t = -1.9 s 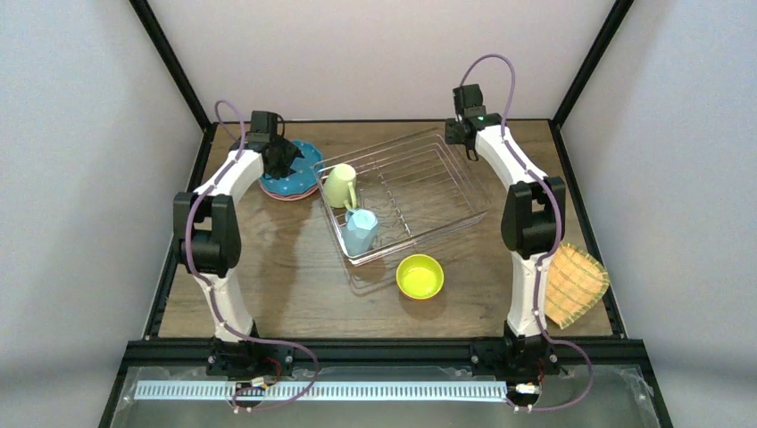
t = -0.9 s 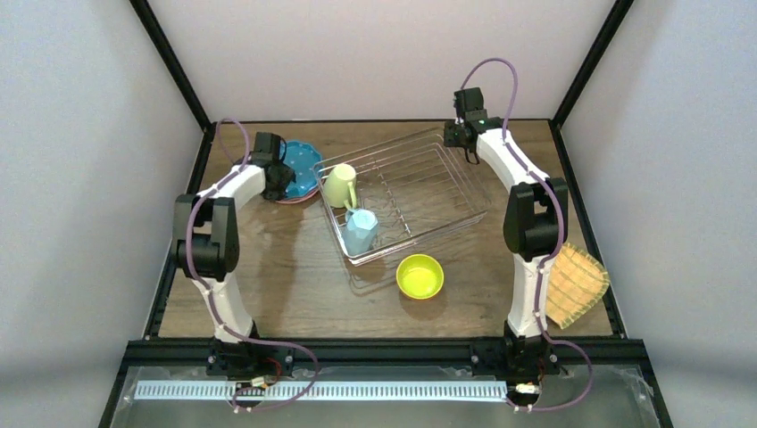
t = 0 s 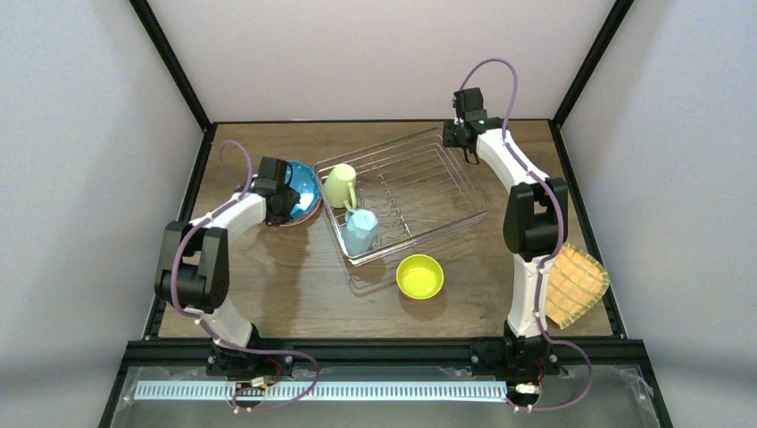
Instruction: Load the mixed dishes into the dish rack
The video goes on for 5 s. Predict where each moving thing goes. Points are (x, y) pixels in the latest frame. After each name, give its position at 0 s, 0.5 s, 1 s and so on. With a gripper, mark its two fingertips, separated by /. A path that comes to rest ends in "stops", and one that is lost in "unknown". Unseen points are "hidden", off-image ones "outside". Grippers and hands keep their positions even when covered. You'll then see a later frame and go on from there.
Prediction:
blue polka-dot plate: (289, 192) (292, 213) (291, 226) (289, 240) (289, 246) stops
pink polka-dot plate: (289, 196) (292, 218) (291, 231) (290, 244) (290, 251) stops
left gripper: (298, 201)/(289, 218) (298, 223)/(289, 241) (293, 234)/(285, 252) (288, 245)/(281, 263) (285, 241)/(276, 261) (286, 218)/(274, 239) (297, 179)/(285, 198) (298, 165)/(287, 181) (308, 149)/(298, 164) (313, 152)/(304, 166) (317, 150)/(308, 164)
right gripper: (445, 131)/(446, 145) (445, 131)/(446, 145) (444, 138)/(445, 153) (443, 146)/(445, 160) (443, 137)/(444, 152) (449, 120)/(448, 135) (470, 144)/(467, 159) (477, 176)/(473, 190) (476, 187)/(473, 200) (479, 194)/(476, 207) (478, 206)/(476, 217)

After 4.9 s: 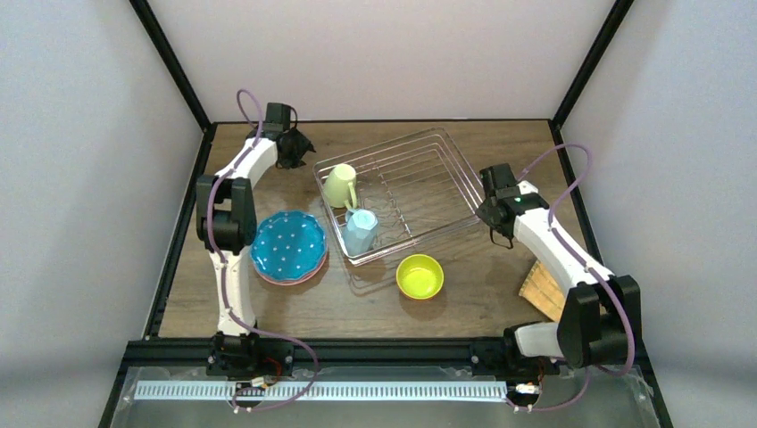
left gripper: (316, 150)/(306, 164) (323, 149)/(313, 163) (328, 156)/(318, 167) (325, 160)/(316, 170) (322, 164)/(313, 174) (319, 168)/(310, 178) (317, 171)/(308, 182) (314, 175)/(305, 185) (311, 179)/(303, 189) (308, 183)/(300, 193) (305, 187)/(298, 197)
right gripper: (480, 206)/(478, 218) (471, 207)/(471, 216) (465, 196)/(465, 205) (459, 197)/(459, 206) (452, 199)/(453, 207) (446, 200)/(447, 208) (440, 201)/(441, 209) (433, 202)/(435, 211) (427, 204)/(429, 212) (421, 205)/(423, 213) (414, 206)/(417, 214)

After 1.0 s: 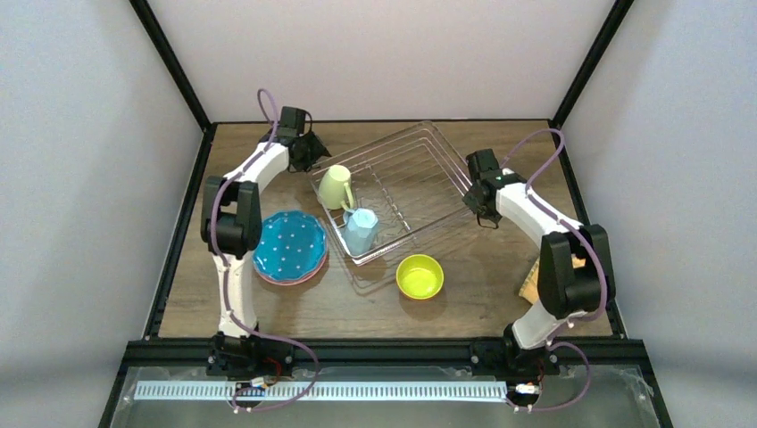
left gripper: (328, 156)/(318, 167) (325, 160)/(316, 170) (322, 164)/(313, 174) (319, 168)/(310, 178) (317, 171)/(308, 182) (314, 175)/(305, 185) (311, 179)/(303, 189) (308, 183)/(300, 193) (305, 187)/(298, 197) (303, 191)/(295, 200) (300, 194)/(292, 204)
right gripper: (465, 196)/(465, 205) (459, 197)/(459, 206) (452, 199)/(453, 207) (446, 200)/(447, 208) (440, 201)/(441, 209) (433, 202)/(435, 211) (427, 204)/(429, 212) (421, 205)/(423, 213) (414, 206)/(417, 214) (408, 207)/(411, 215) (402, 208)/(405, 217)

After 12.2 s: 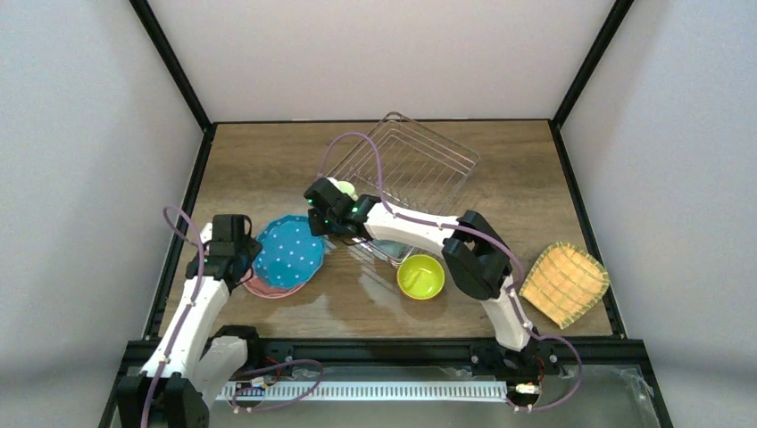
blue polka-dot plate: (287, 252) (288, 252) (288, 251) (288, 251) (289, 251) (289, 251) (289, 251) (290, 251) (290, 245) (298, 240) (298, 245)
left gripper: (260, 249)/(255, 258) (263, 252)/(258, 260) (266, 254)/(260, 262) (268, 256)/(263, 264) (271, 258)/(266, 266) (274, 260)/(268, 268) (276, 263)/(271, 270) (279, 265)/(273, 272) (278, 248)/(273, 255) (283, 237)/(278, 243) (289, 247)/(283, 252)
right gripper: (311, 226)/(318, 234) (311, 226)/(318, 234) (310, 225)/(318, 233) (310, 225)/(317, 233) (310, 225)/(317, 233) (309, 225)/(317, 232) (309, 225)/(316, 232) (309, 225)/(316, 232) (305, 230)/(312, 238) (299, 239)/(307, 246) (299, 239)/(307, 246)

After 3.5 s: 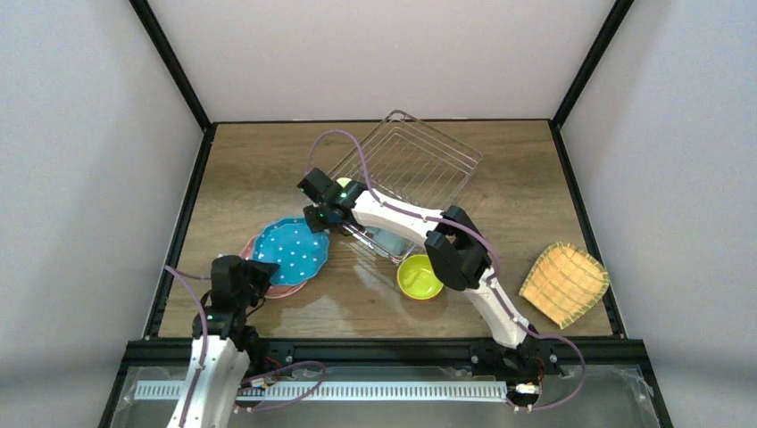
blue polka-dot plate: (290, 251) (291, 244) (299, 240) (298, 245) (296, 248) (291, 247) (283, 239) (268, 223) (259, 184) (282, 138) (319, 117)
left gripper: (279, 265)/(273, 272) (278, 246)/(273, 253) (283, 238)/(278, 244) (288, 247)/(283, 253) (285, 253)/(280, 258) (279, 254)/(274, 259) (272, 248)/(267, 253) (257, 234)/(252, 239) (249, 195)/(244, 199) (274, 144)/(270, 150) (315, 120)/(311, 126)
right gripper: (309, 225)/(316, 232) (304, 231)/(312, 239) (299, 239)/(307, 246) (299, 239)/(307, 246) (298, 240)/(307, 247) (298, 240)/(306, 248) (289, 224)/(297, 236) (290, 194)/(295, 210) (336, 142)/(337, 161) (384, 121)/(383, 140) (414, 123)/(411, 141)

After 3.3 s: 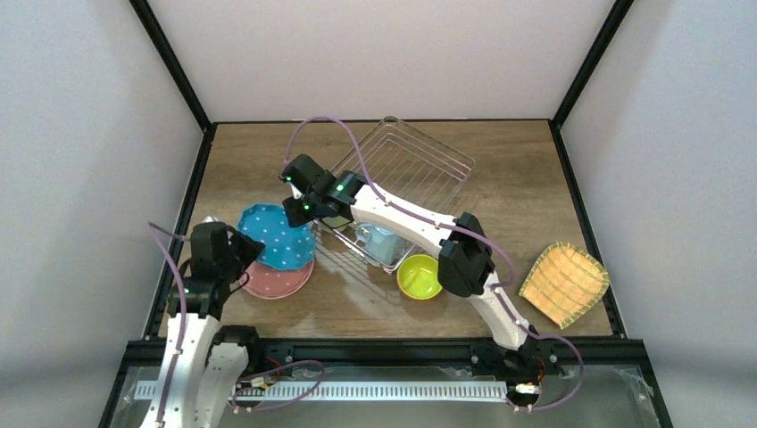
blue polka-dot plate: (277, 236) (259, 201) (267, 157) (305, 119) (341, 115) (368, 119) (372, 137) (374, 148) (379, 150) stops
left gripper: (265, 246)/(260, 251) (249, 213)/(244, 218) (258, 166)/(253, 171) (299, 122)/(295, 128) (338, 117)/(335, 123) (367, 120)/(363, 126) (371, 136)/(367, 141) (374, 146)/(371, 151) (381, 149)/(377, 154) stops
right gripper: (285, 212)/(292, 227) (309, 165)/(311, 183) (370, 120)/(370, 139) (403, 122)/(401, 141) (430, 124)/(426, 141) (447, 125)/(442, 142) stops

